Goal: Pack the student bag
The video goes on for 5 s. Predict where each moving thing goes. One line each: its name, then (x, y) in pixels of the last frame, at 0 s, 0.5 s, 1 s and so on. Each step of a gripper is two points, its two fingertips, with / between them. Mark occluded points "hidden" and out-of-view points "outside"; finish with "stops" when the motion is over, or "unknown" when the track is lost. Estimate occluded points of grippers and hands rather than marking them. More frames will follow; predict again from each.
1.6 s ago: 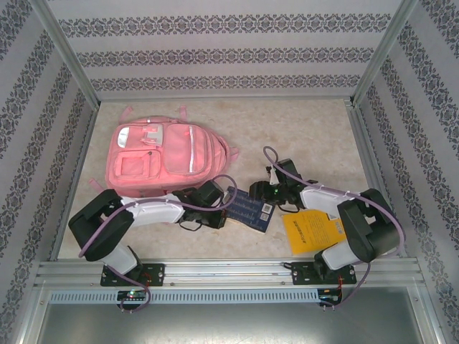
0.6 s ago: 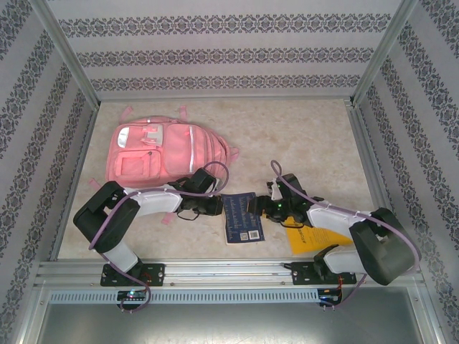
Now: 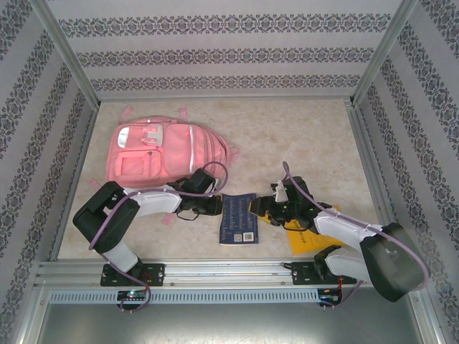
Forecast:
dark blue book: (239, 219) (237, 221) (236, 224) (242, 204) (237, 211) (238, 207) (238, 195) (232, 159) (228, 155) (228, 156) (236, 159)
robot's left gripper: (220, 210)/(221, 210) (221, 210)/(222, 210) (221, 210)/(223, 210) (215, 194)/(227, 196) (222, 202)/(229, 207) (227, 205)/(227, 205) (226, 189)/(226, 189) (219, 159)/(219, 158) stops
robot's right gripper: (248, 209)/(256, 216) (244, 209)/(251, 215) (240, 216)/(242, 217) (246, 196)/(247, 197) (240, 204)/(240, 203) (241, 204)/(241, 203) (252, 190)/(254, 186) (267, 179)/(267, 182) (251, 171)/(253, 176) (239, 163)/(240, 166) (239, 164)/(240, 166)

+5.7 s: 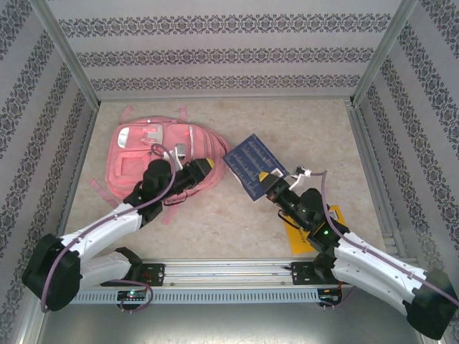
pink backpack: (164, 160) (164, 160) (165, 160) (168, 161) (179, 169) (191, 176) (191, 177) (191, 177) (185, 178) stops
dark blue book: (256, 167) (260, 176) (263, 183) (263, 182) (260, 177) (257, 172) (257, 171) (257, 171) (246, 186) (232, 180) (218, 177)
robot's left gripper: (209, 166)/(213, 163) (185, 150)/(195, 146) (195, 151)/(203, 148) (201, 151)/(201, 151) (206, 160)/(207, 160) (206, 164)/(218, 166) (226, 164)/(242, 172) (234, 167)/(235, 168) (191, 145)/(192, 145) stops
robot's right gripper: (261, 174)/(262, 175) (270, 184)/(271, 185) (268, 189)/(270, 189) (270, 187)/(271, 188) (272, 182)/(273, 183) (261, 175)/(262, 176) (260, 171)/(260, 172) (260, 172)/(260, 173) (256, 185)/(256, 186) (244, 186)/(244, 187) (222, 172)/(223, 173)

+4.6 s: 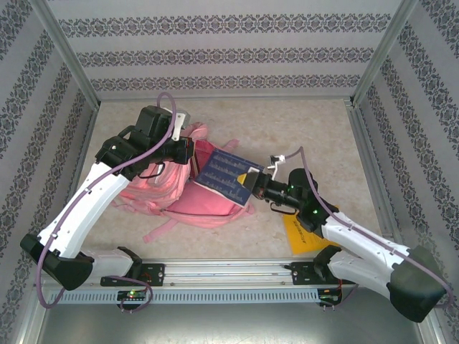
dark blue book: (229, 178) (216, 177) (199, 174) (176, 164) hidden hidden hidden hidden hidden hidden hidden
yellow book: (317, 229) (317, 229) (317, 229) (317, 229) (317, 229) (317, 229) (317, 229) (317, 229) (299, 219) (294, 216) (291, 214)
robot's left gripper: (191, 147)/(191, 147) (189, 145)/(190, 145) (190, 145)/(190, 145) (191, 144)/(192, 144) (192, 141)/(192, 141) (192, 141)/(193, 141) (212, 164)/(212, 164) (216, 174)/(229, 177) (238, 170)/(255, 177) (261, 191)/(275, 197) (270, 202)/(284, 208)
robot's right gripper: (238, 179)/(239, 180) (220, 174)/(221, 175) (209, 176)/(209, 177) (180, 162)/(182, 164) (161, 156)/(171, 165) (180, 164)/(193, 171) (247, 182)/(258, 182) (304, 211)/(308, 214) (285, 206)/(289, 208) (302, 209)/(315, 218) (298, 213)/(314, 229)

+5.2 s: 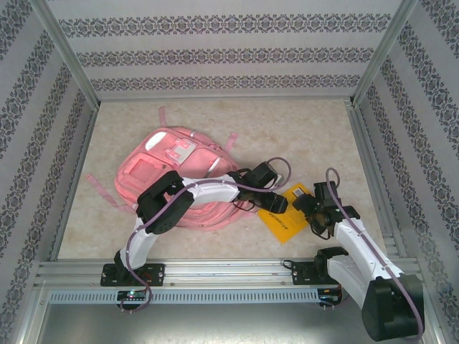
yellow book: (290, 213) (285, 211) (280, 201) (273, 185) (267, 168) (237, 156) (228, 145) (226, 144) (226, 143) (234, 144) (251, 161)
robot's left gripper: (269, 203)/(284, 209) (269, 203)/(282, 207) (274, 208)/(282, 210) (274, 202)/(276, 202) (259, 168)/(261, 167) (230, 160)/(232, 158) (221, 148)/(221, 147) (222, 149)/(223, 147) (221, 147)/(222, 146) (219, 153)/(222, 149) (210, 155)/(222, 153)
robot's right gripper: (298, 205)/(312, 221) (294, 195)/(307, 209) (292, 199)/(303, 212) (291, 196)/(304, 208) (283, 174)/(294, 184) (260, 165)/(263, 177) (254, 164)/(258, 176) (238, 157)/(239, 167) (238, 151)/(237, 156) (239, 154)/(239, 155) (273, 164)/(274, 166)

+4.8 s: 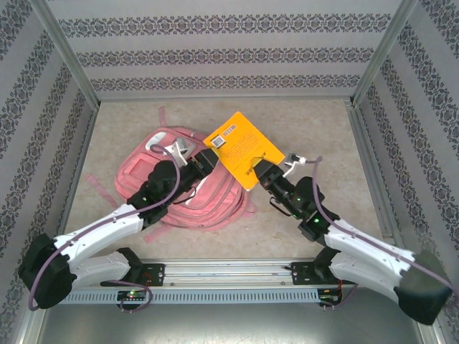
yellow book: (244, 150) (262, 176) (267, 181) (272, 179) (270, 178) (263, 178) (259, 178) (259, 178) (255, 182) (245, 194) (230, 181)
robot's left gripper: (211, 156)/(218, 151) (199, 167)/(215, 170) (203, 180)/(215, 182) (209, 180)/(210, 181) (198, 165)/(198, 165) (196, 166)/(205, 167) (218, 177)/(234, 188) (225, 181)/(231, 187) (218, 175)/(218, 175) (192, 154)/(193, 154) (191, 153)/(191, 153)
robot's right gripper: (253, 159)/(254, 161) (275, 185)/(276, 186) (275, 186)/(276, 188) (279, 185)/(280, 187) (277, 186)/(278, 188) (269, 181)/(269, 184) (263, 180)/(263, 183) (264, 180)/(264, 182) (265, 183)/(266, 185) (254, 198)/(256, 200) (240, 181)/(241, 183)

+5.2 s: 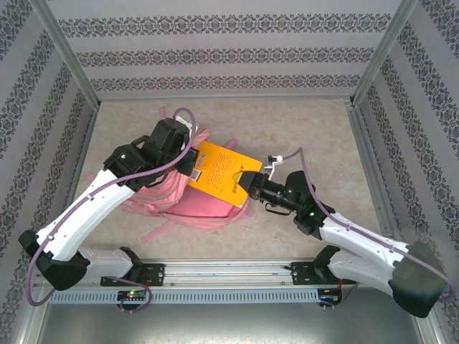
pink backpack: (182, 180) (181, 179) (181, 179) (183, 177) (187, 176) (198, 176) (205, 176) stops
yellow book: (224, 173) (203, 172) (186, 171) hidden hidden hidden hidden hidden hidden hidden hidden
robot's left gripper: (190, 152)/(191, 152) (187, 146)/(187, 146) (195, 144)/(195, 144) (196, 142)/(196, 142) (219, 148)/(219, 148) (251, 165)/(251, 165) (264, 159)/(271, 159) (239, 155)/(253, 157) (183, 183)/(198, 176) (172, 211)/(185, 196) (179, 201)/(182, 195)
robot's right gripper: (234, 177)/(235, 178) (215, 178)/(216, 180) (181, 167)/(183, 170) (167, 159)/(177, 168) (220, 167)/(232, 173) (265, 176)/(276, 181) (266, 181)/(278, 184) (264, 188)/(275, 188) (241, 219)/(251, 214) (237, 215)/(247, 211) (234, 217)/(243, 212)

